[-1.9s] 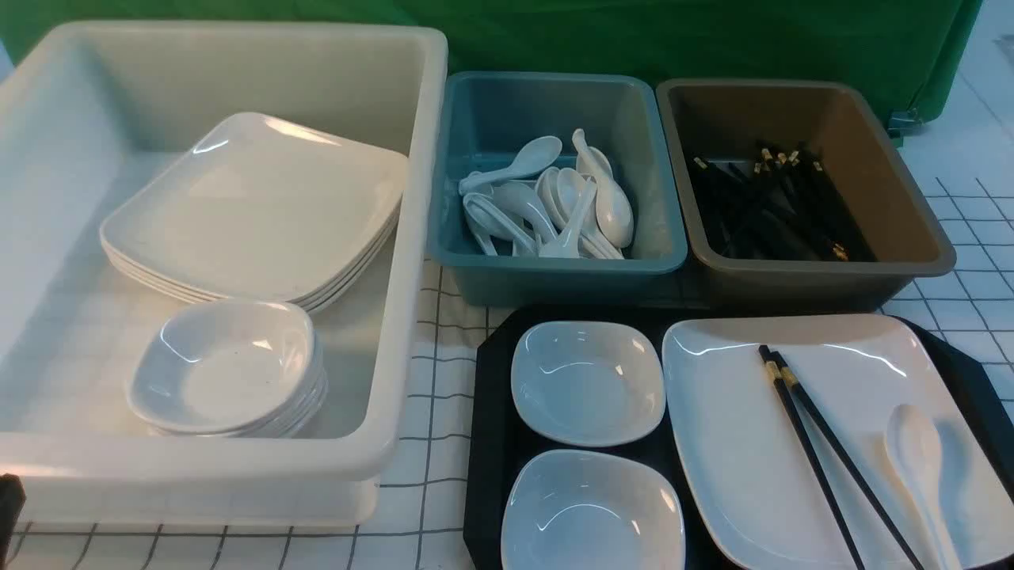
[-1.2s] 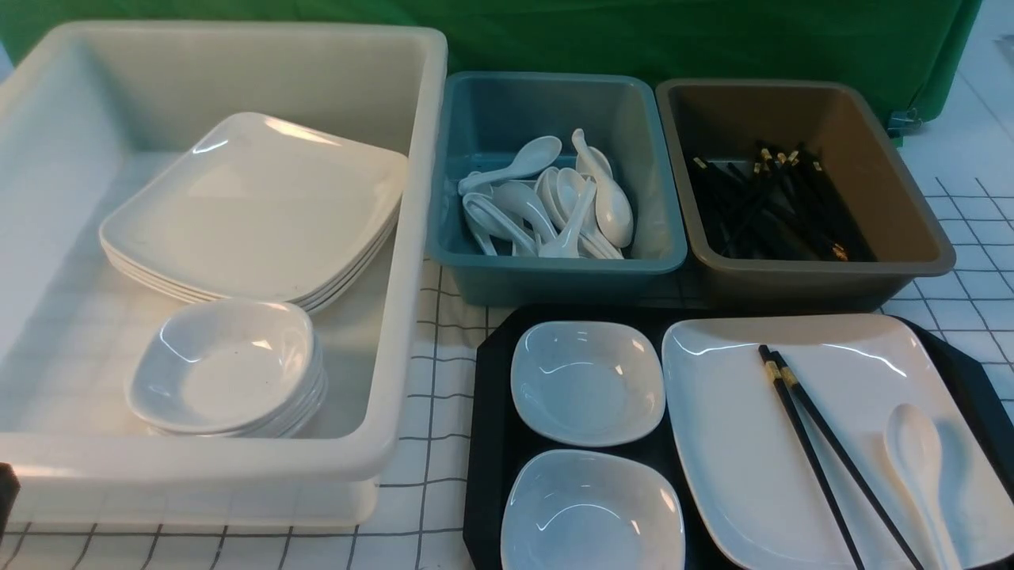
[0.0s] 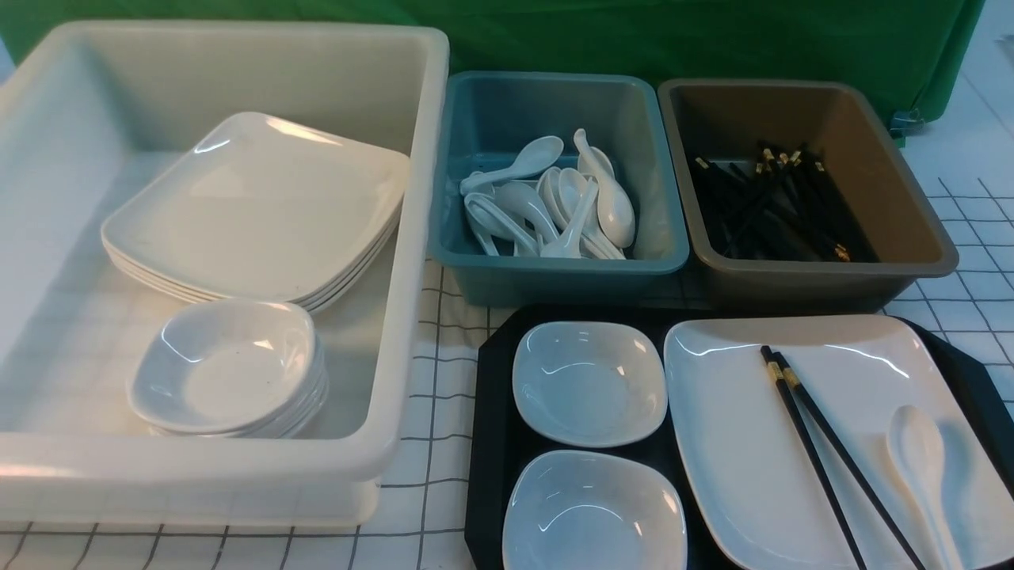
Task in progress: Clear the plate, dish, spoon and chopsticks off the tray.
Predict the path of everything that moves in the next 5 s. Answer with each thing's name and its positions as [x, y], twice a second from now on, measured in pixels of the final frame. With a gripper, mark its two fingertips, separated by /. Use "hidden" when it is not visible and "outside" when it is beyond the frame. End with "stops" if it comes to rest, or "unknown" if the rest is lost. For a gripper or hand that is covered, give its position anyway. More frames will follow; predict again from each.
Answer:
black chopsticks with gold bands: [833, 459] [833, 459] [833, 459] [836, 460] [833, 411] [819, 287] [806, 164] [791, 130] [776, 206] [764, 206] [764, 206]
robot's left gripper: outside [243, 348]/[245, 348] [409, 442]/[411, 443] [433, 365]/[435, 366] [518, 385]/[520, 386] [533, 312]/[536, 313] [538, 131]/[541, 132] [543, 221]/[545, 222] [548, 230]/[550, 231] [530, 399]/[532, 401] [693, 493]/[695, 496]
robot's right gripper: outside [987, 445]/[988, 445] [810, 356]/[860, 343] [756, 402]/[813, 386] [773, 398]/[787, 395] [727, 358]/[741, 357] [796, 19]/[811, 20] [788, 52]/[803, 52] [863, 94]/[896, 91] [915, 449]/[976, 447] [901, 516]/[936, 515]

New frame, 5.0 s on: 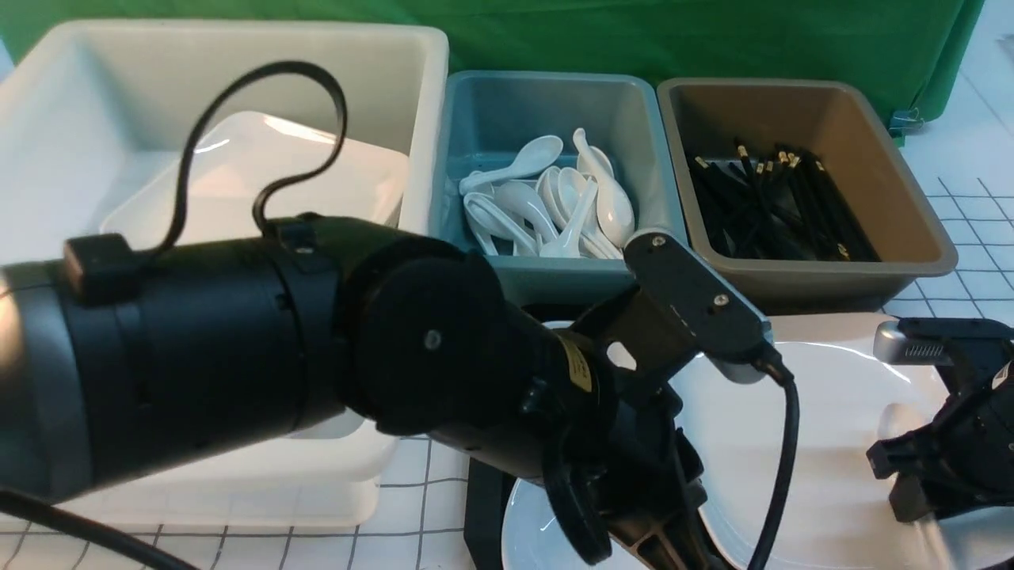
white soup spoon: [917, 481] [800, 285] [603, 124] [567, 209] [567, 209] [567, 209] [567, 209] [567, 209] [567, 209] [567, 209] hidden
small white dish: [593, 523] [593, 523] [593, 523] [593, 523] [594, 523] [598, 524] [603, 526] [587, 496] [488, 338] [258, 241] [197, 312]
robot's left gripper: [693, 493]/[695, 496] [597, 290]/[599, 292] [455, 132]/[457, 133] [548, 309]/[550, 310] [544, 464]/[560, 475] [538, 433]/[593, 474] [529, 454]/[583, 489] [545, 484]/[565, 496] [534, 331]/[537, 333] [151, 171]/[154, 171] [154, 277]/[165, 279]
robot's right gripper: [901, 516]/[936, 515] [809, 313]/[817, 311] [593, 118]/[602, 118] [631, 83]/[654, 83] [861, 145]/[863, 145] [972, 464]/[973, 463] [990, 458]/[991, 457] [988, 437]/[989, 436] [972, 357]/[973, 356] [698, 295]/[699, 294] [483, 256]/[483, 255]

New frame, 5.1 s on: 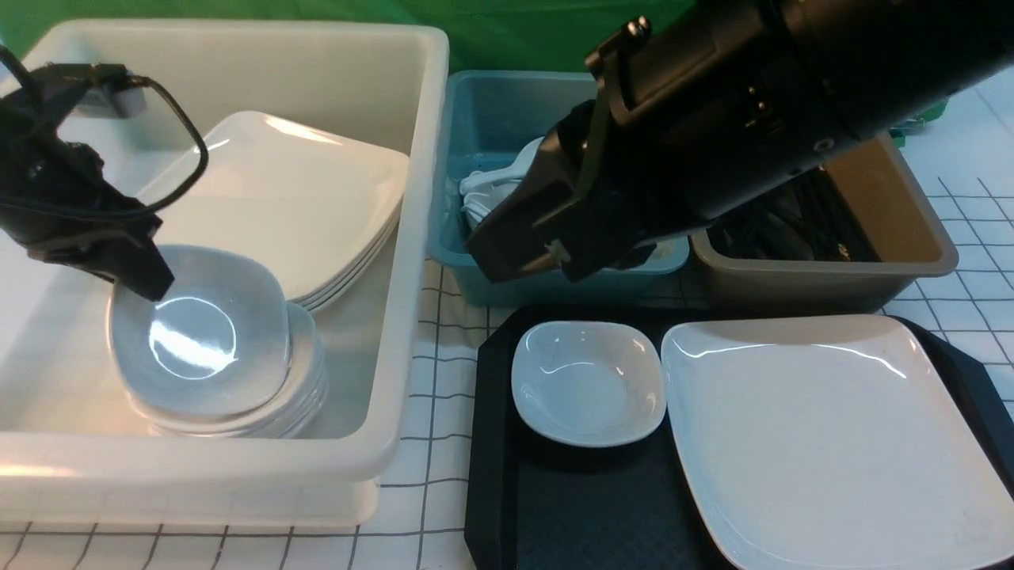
small white dish: [198, 332] [222, 361] [222, 361] [222, 361] [222, 361] [222, 361] [222, 361] [222, 361] [222, 361] [222, 361] hidden
small white dish: [588, 383] [588, 383] [588, 383] [588, 383] [580, 366] [417, 222] [172, 266] [197, 337] [219, 353] [219, 353] hidden
robot's left gripper: [144, 278]/[166, 282] [166, 173]/[192, 183] [629, 384]/[636, 401] [600, 404]/[614, 468] [604, 415]/[605, 419] [416, 155]/[419, 157] [227, 266]/[230, 267] [234, 306]/[268, 316] [507, 244]/[515, 246] [664, 316]/[692, 325] [663, 350]/[719, 365]
robot's right gripper: [486, 254]/[487, 253] [707, 202]/[708, 201] outside outside outside [901, 135]/[902, 135] [452, 160]/[453, 160] [481, 162]/[483, 161] [903, 70]/[906, 68] outside outside

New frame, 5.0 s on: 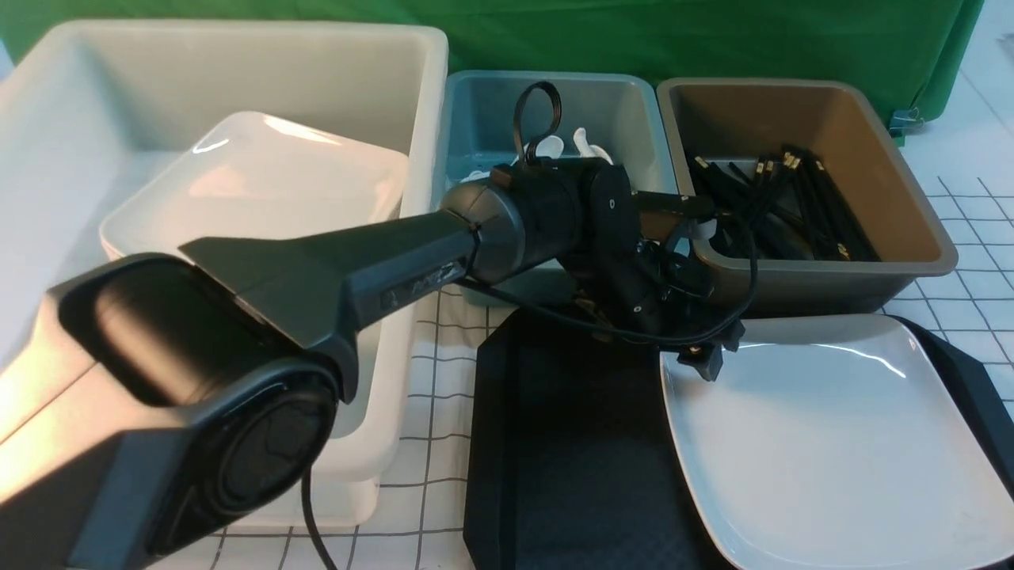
large white square plate: [835, 445] [848, 473] [677, 287] [507, 100] [203, 51] [216, 116] [230, 181] [240, 190] [250, 199] stops
robot's left gripper: [663, 350]/[719, 365] [706, 364]/[721, 368] [724, 178]/[727, 179] outside outside [12, 100]/[15, 97] [58, 164]/[77, 146] [79, 221]/[129, 185] [110, 77]/[114, 75] [300, 112]/[300, 112] [205, 358]/[205, 359]
robot's right gripper: outside outside outside [939, 15]/[941, 14] [611, 45]/[614, 43] outside [454, 16]/[456, 15] [452, 10]/[454, 8] outside outside outside

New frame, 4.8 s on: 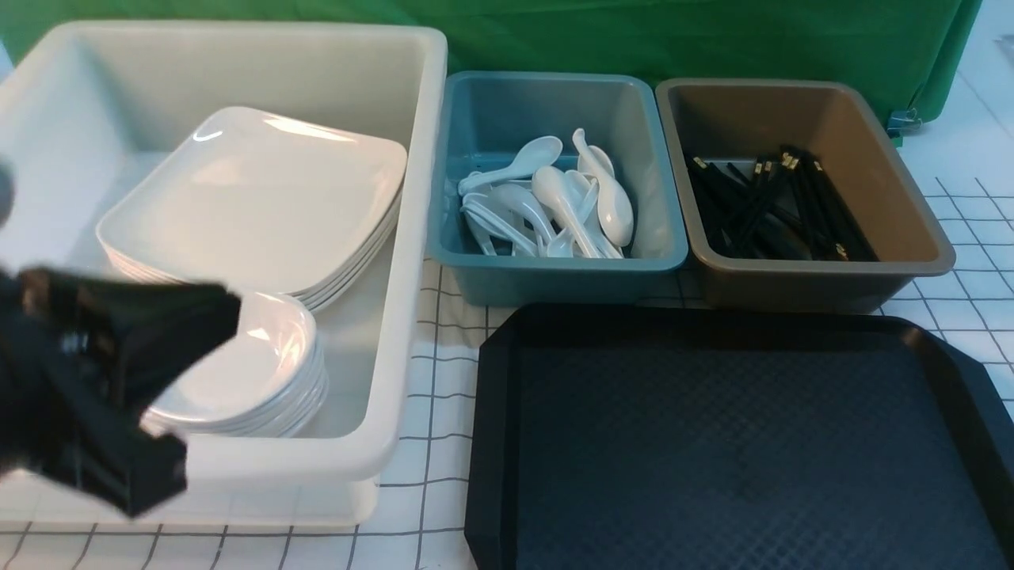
robot's left gripper: [223, 312]/[223, 312] [188, 344]/[189, 345] [186, 340]/[187, 341] [90, 387]/[92, 388] [20, 502]/[22, 502] stops

